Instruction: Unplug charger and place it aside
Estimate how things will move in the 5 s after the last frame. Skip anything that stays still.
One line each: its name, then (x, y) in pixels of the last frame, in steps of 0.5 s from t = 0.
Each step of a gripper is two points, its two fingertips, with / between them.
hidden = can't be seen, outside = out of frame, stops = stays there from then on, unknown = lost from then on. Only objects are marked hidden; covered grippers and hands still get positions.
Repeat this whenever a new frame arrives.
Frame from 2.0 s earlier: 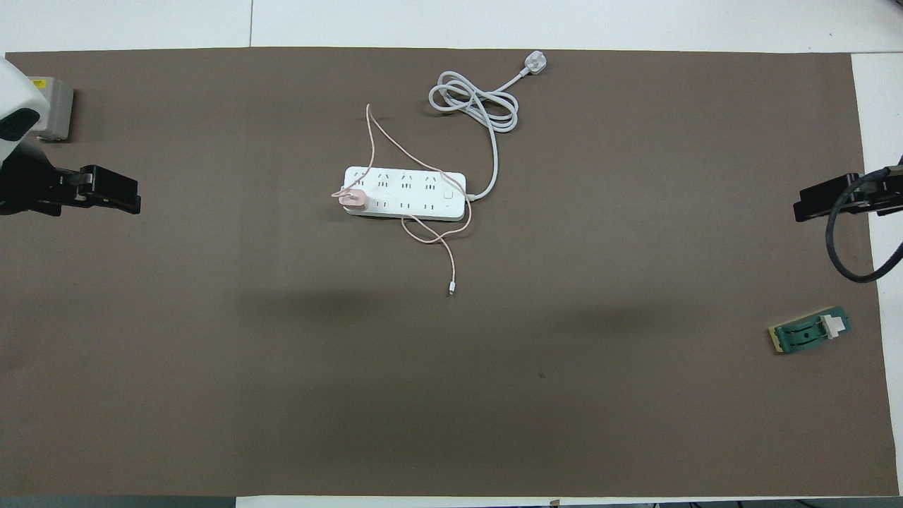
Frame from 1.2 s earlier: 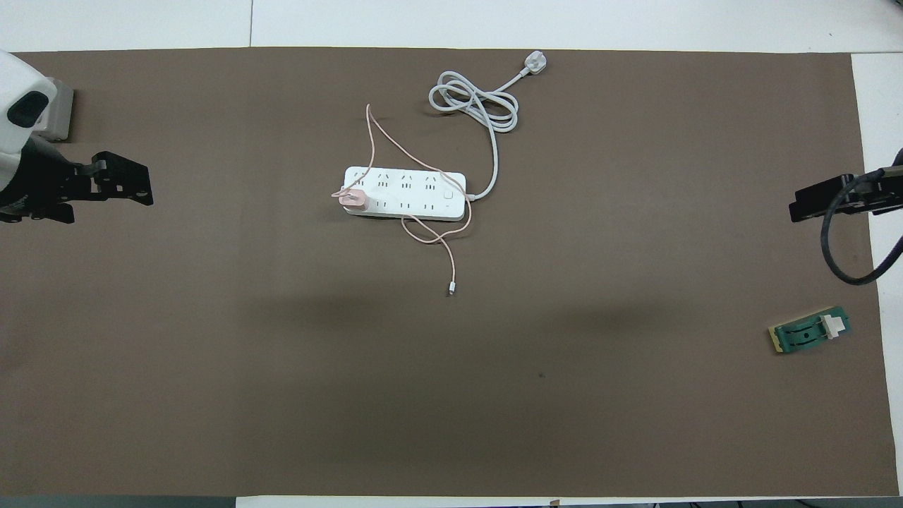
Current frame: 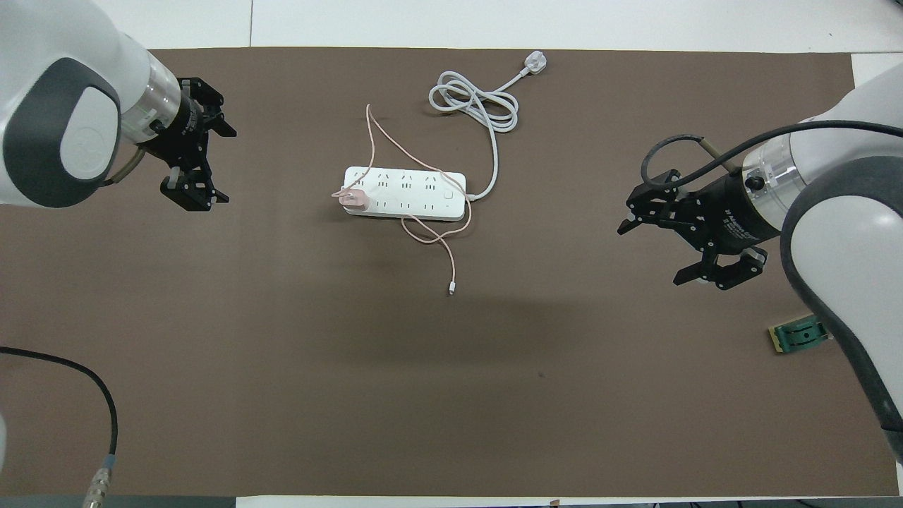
robot's left gripper: (227, 136)/(220, 197) (310, 140)/(311, 194) (349, 152)/(350, 203) (347, 149)/(348, 200) (354, 159)/(354, 210) (357, 170)/(356, 221) (357, 174)/(356, 224) (357, 178)/(356, 222) (359, 191)/(358, 209) stops
robot's right gripper: (675, 277)/(623, 231) (610, 281)/(572, 228) (559, 259)/(540, 201) (532, 251)/(522, 195) (514, 244)/(508, 189) (482, 247)/(473, 193) (470, 240)/(470, 188) (462, 247)/(462, 199) (452, 238)/(454, 188) (444, 234)/(445, 187) (450, 233)/(445, 186)

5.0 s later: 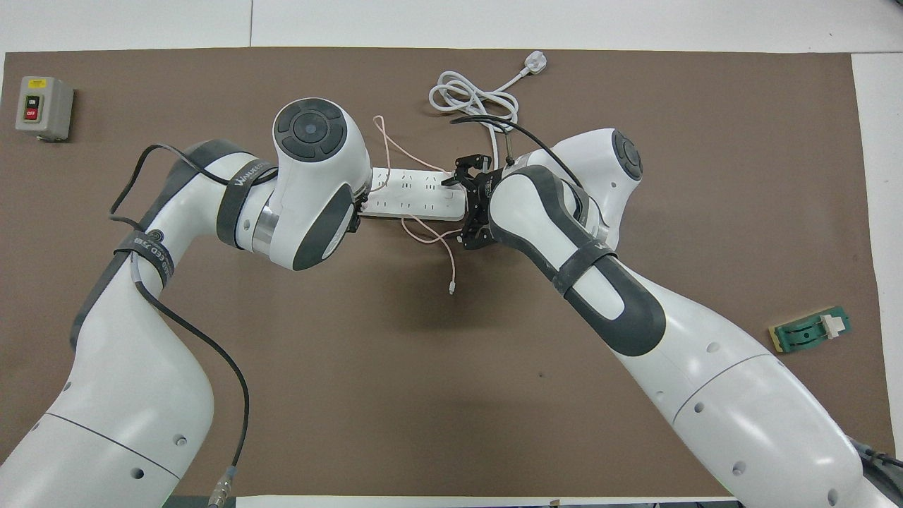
pink charger with cable: hidden hidden hidden hidden (299, 184) (239, 174) (174, 172) (128, 181) (121, 195) (129, 213) (146, 234)
robot's left gripper: (357, 190)/(356, 208) (342, 176)/(341, 196) (342, 177)/(341, 197) (341, 179)/(339, 198) (303, 172)/(295, 191) (249, 163)/(234, 182) (200, 169)/(178, 183) (135, 182)/(110, 189) (115, 195)/(96, 197) (128, 220)/(115, 221) (146, 238)/(136, 239)
robot's right gripper: (449, 233)/(445, 186) (451, 231)/(443, 184) (448, 229)/(441, 182) (449, 224)/(441, 175) (491, 217)/(471, 163) (562, 219)/(529, 161) (687, 195)/(643, 145) (732, 194)/(677, 151) (811, 178)/(744, 160) (845, 190)/(770, 184) (863, 209)/(787, 205)

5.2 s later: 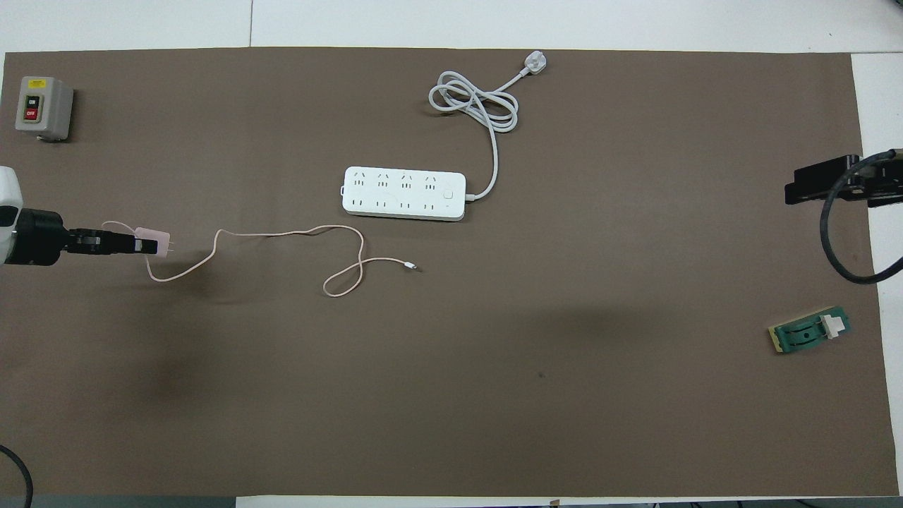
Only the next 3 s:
pink charger with cable: (152, 241) (171, 267) (168, 278) stops
robot's left gripper: (153, 245)/(143, 246) (171, 270)/(163, 270) (169, 281)/(156, 280) (163, 279)/(144, 277) (125, 255)/(101, 255) (93, 224)/(56, 235) (89, 201)/(26, 221)
robot's right gripper: (868, 198)/(790, 194) (852, 199)/(778, 205) (895, 200)/(820, 201) stops

